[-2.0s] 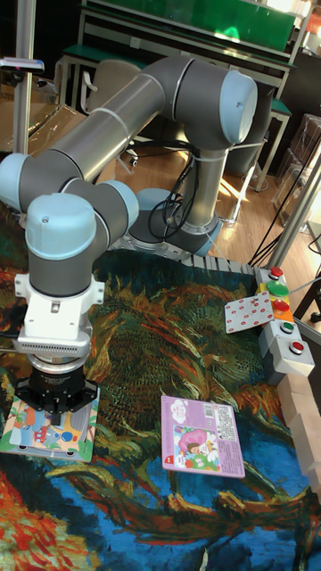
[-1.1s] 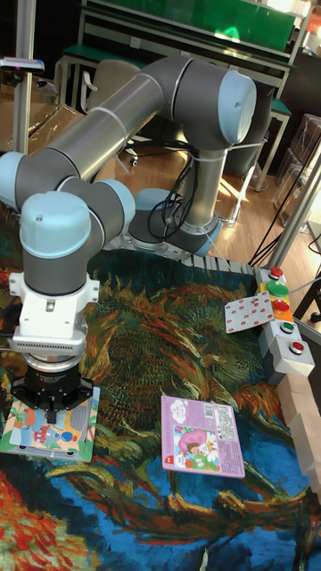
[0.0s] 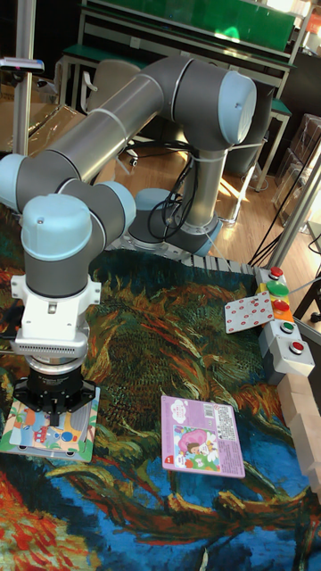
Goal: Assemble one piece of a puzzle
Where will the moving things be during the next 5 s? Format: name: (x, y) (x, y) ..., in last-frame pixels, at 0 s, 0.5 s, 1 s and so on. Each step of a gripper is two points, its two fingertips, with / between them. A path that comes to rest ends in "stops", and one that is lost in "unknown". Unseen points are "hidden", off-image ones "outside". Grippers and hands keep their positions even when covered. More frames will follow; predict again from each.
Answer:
black two-finger gripper: (53, 425)/(57, 426) (50, 425)/(54, 425) (48, 424)/(52, 425) (46, 424)/(50, 424) (44, 424)/(48, 424) (43, 424)/(47, 425) (42, 424)/(46, 425) (41, 424)/(45, 425) (40, 424)/(44, 424) (38, 423)/(42, 424) (34, 423)/(38, 423)

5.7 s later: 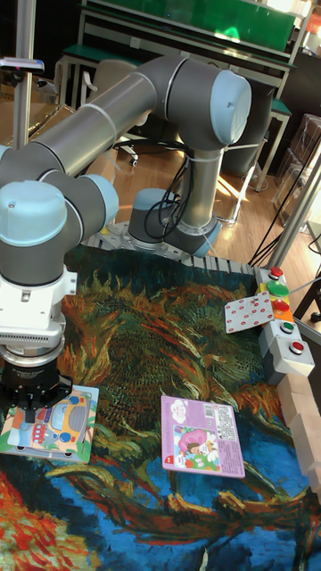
black two-finger gripper: (28, 422)/(32, 422) (26, 421)/(30, 422) (27, 419)/(31, 420) (27, 418)/(31, 418) (27, 417)/(31, 418) (26, 417)/(30, 418) (25, 418)/(29, 418) (24, 420)/(28, 420) (21, 423)/(25, 423) (18, 426)/(22, 426) (16, 428)/(20, 429)

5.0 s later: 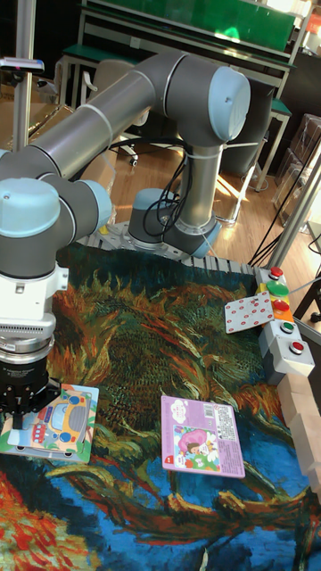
black two-finger gripper: (16, 428)/(20, 429) (15, 427)/(19, 428) (21, 427)/(25, 427) (28, 427)/(32, 427) (35, 426)/(39, 427) (36, 426)/(40, 426) (35, 426)/(39, 426) (33, 426)/(37, 426) (32, 423)/(36, 423) (32, 419)/(36, 420) (36, 413)/(40, 414)

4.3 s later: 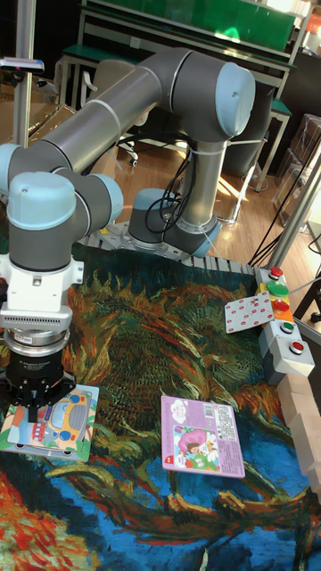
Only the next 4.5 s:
black two-finger gripper: (31, 421)/(35, 422) (35, 416)/(39, 416) (39, 410)/(43, 411) (51, 404)/(55, 405) (69, 399)/(73, 400) (72, 397)/(76, 398) (76, 395)/(80, 396) (88, 392)/(92, 393) (100, 389)/(104, 390) (104, 388)/(108, 389)

